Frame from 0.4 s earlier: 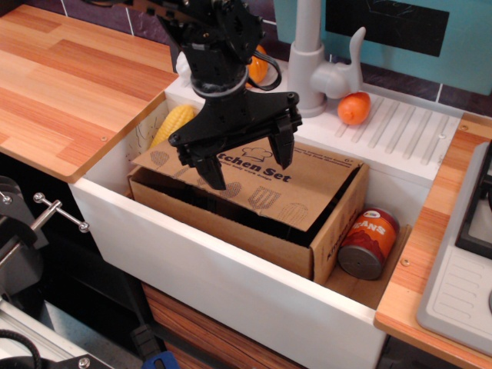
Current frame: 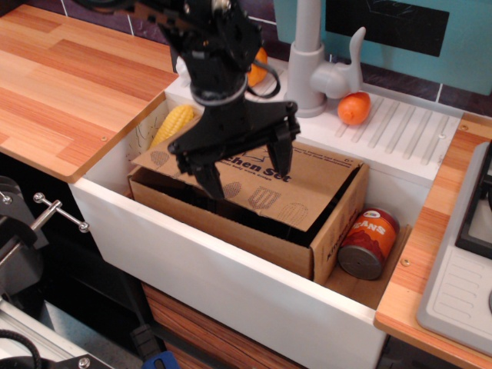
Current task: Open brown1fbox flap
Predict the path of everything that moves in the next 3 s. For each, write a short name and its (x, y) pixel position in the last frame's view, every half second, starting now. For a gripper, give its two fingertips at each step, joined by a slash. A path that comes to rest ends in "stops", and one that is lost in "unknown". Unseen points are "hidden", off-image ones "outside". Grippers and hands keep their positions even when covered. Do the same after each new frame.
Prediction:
brown cardboard box flap: (250, 170) (250, 170) (250, 170) (250, 163) (251, 140) (265, 109) (277, 86)
black robot gripper: (218, 198)/(284, 176) (224, 212)/(286, 187) (231, 225)/(288, 198) (227, 215)/(289, 188) (234, 170)/(296, 146) (263, 127)/(321, 94) (279, 108)/(335, 62)

